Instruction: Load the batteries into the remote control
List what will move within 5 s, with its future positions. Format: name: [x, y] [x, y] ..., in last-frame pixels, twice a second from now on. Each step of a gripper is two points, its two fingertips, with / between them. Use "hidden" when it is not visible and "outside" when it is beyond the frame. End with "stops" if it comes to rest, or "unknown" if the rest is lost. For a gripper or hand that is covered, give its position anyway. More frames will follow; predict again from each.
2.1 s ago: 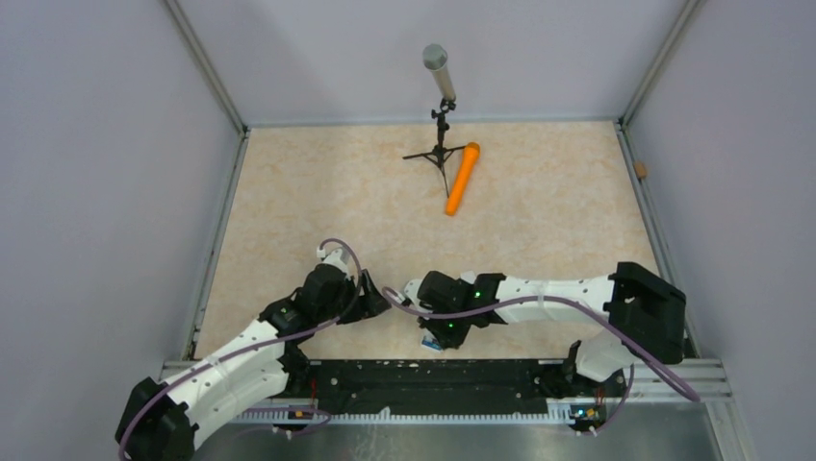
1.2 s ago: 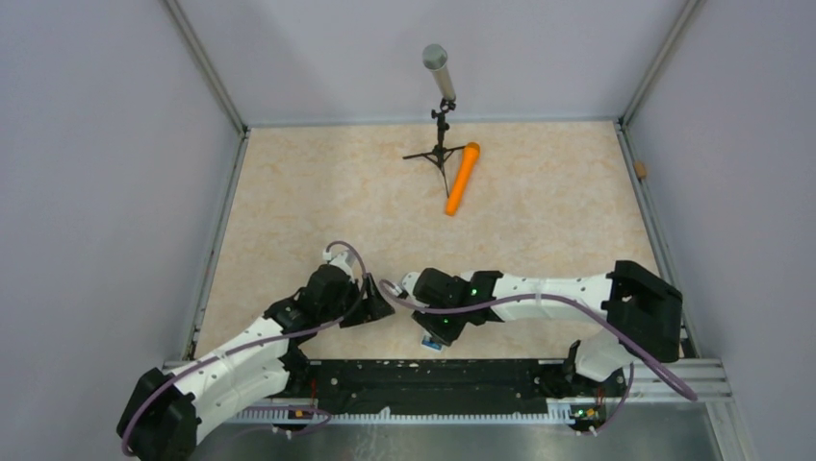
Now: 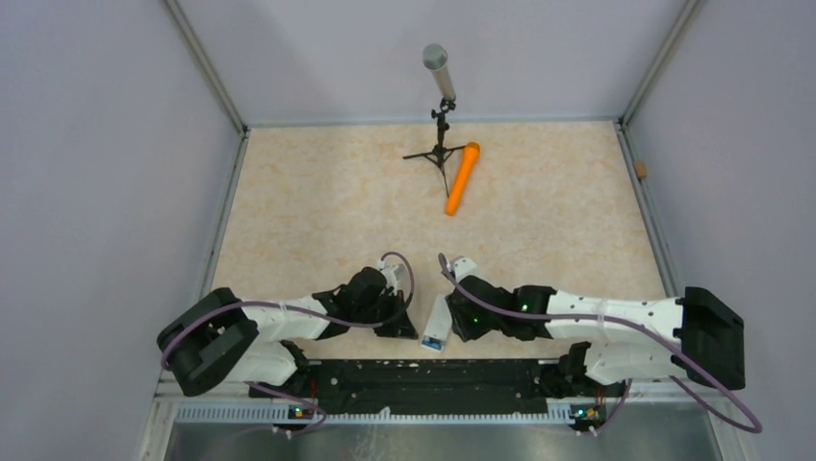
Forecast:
robot's left gripper: [417, 335]/[417, 335] [429, 344]/[429, 344] [430, 344]/[430, 344] [430, 344]/[430, 344] [430, 344]/[430, 344] [430, 345]/[430, 345] [430, 345]/[430, 345] [428, 346]/[428, 346] [426, 347]/[426, 347] [425, 347]/[425, 347] [416, 343]/[416, 343]
robot's right gripper: [454, 328]/[461, 324] [451, 336]/[457, 333] [452, 337]/[457, 335] [451, 340]/[453, 339] [450, 340]/[451, 340] [450, 341]/[450, 341] [450, 341]/[451, 340] [449, 341]/[451, 340] [449, 339]/[450, 338] [447, 337]/[451, 336] [460, 305]/[469, 302]

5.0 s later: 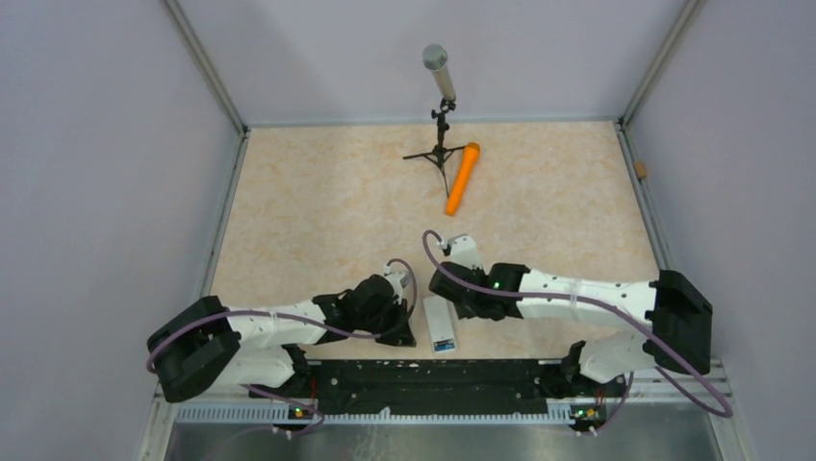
small white battery cover: hidden hidden [469, 280] [469, 281] [471, 285] [471, 303] [469, 310] stops
robot's left gripper: [414, 342]/[414, 342] [396, 326]/[416, 330] [390, 318]/[418, 323] [384, 319]/[413, 323] stops
robot's right gripper: [461, 303]/[471, 300] [470, 278]/[484, 272] [459, 258]/[468, 255] [461, 260]/[461, 260] [471, 272]/[471, 272] [473, 290]/[473, 290] [481, 300]/[481, 300] [481, 310]/[481, 310] [462, 303]/[483, 290] [465, 293]/[477, 285] [456, 297]/[461, 294]

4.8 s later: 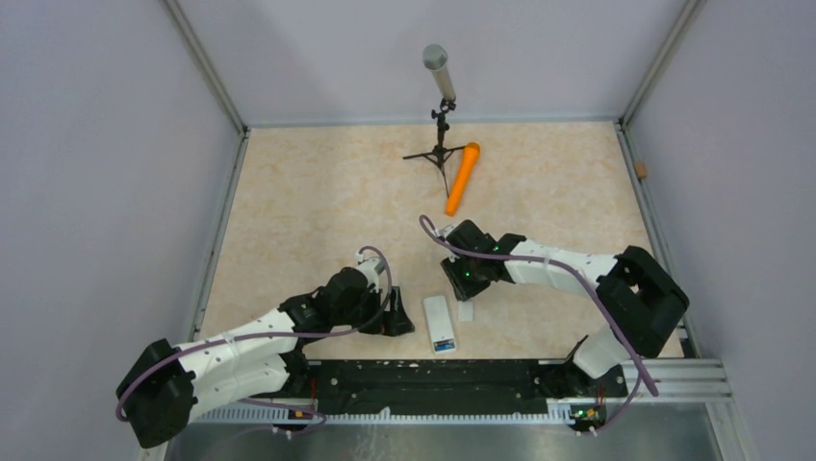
small white battery cover: [465, 311] [465, 311] [466, 312] [475, 324] [480, 329] [483, 329] [482, 329] [479, 329] hidden hidden hidden
robot's right gripper: [457, 297]/[464, 292] [451, 297]/[456, 294] [455, 297]/[460, 294] [470, 308]/[475, 306] [480, 315]/[488, 312] [471, 325]/[494, 317] [472, 340]/[497, 331] [470, 337]/[494, 327] stops

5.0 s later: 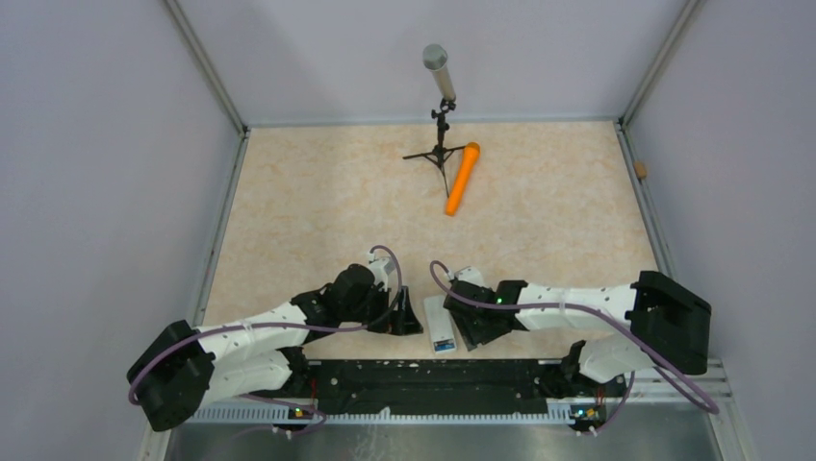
robot's left gripper: [395, 325]/[421, 329] [396, 325]/[422, 329] [393, 316]/[421, 320] [410, 288]/[436, 292] [428, 295]/[448, 299] [425, 306]/[442, 310] [416, 315]/[433, 318] [391, 309]/[413, 311] [374, 306]/[398, 304] [370, 309]/[394, 306] [370, 311]/[393, 307]
robot's right gripper: [470, 342]/[490, 332] [471, 340]/[488, 332] [475, 339]/[491, 333] [473, 350]/[488, 342] [468, 358]/[482, 348] [463, 359]/[477, 348] [459, 362]/[471, 349] [460, 363]/[470, 348] [459, 360]/[468, 344] stops

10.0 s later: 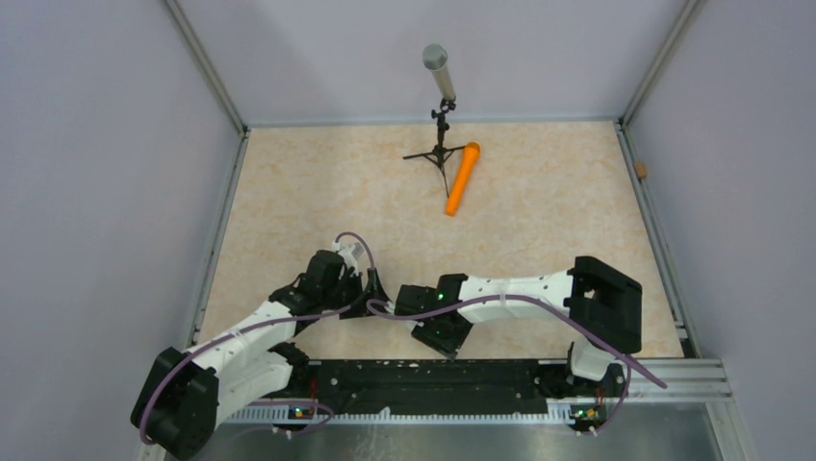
robot's left gripper: [371, 311]/[395, 308] [372, 311]/[395, 307] [372, 311]/[395, 307] [372, 311]/[395, 308] [374, 312]/[396, 308] [375, 312]/[397, 309] [377, 312]/[399, 309] [392, 311]/[408, 308] [413, 320]/[423, 320] [413, 328]/[421, 328] [410, 337]/[416, 337]
robot's right gripper: [453, 354]/[461, 338] [453, 354]/[462, 338] [452, 354]/[461, 339] [452, 354]/[461, 339] [451, 354]/[460, 339] [448, 354]/[459, 337] [443, 349]/[459, 328] [457, 335]/[477, 321] [457, 340]/[472, 335] [461, 343]/[470, 342] [464, 343]/[472, 341]

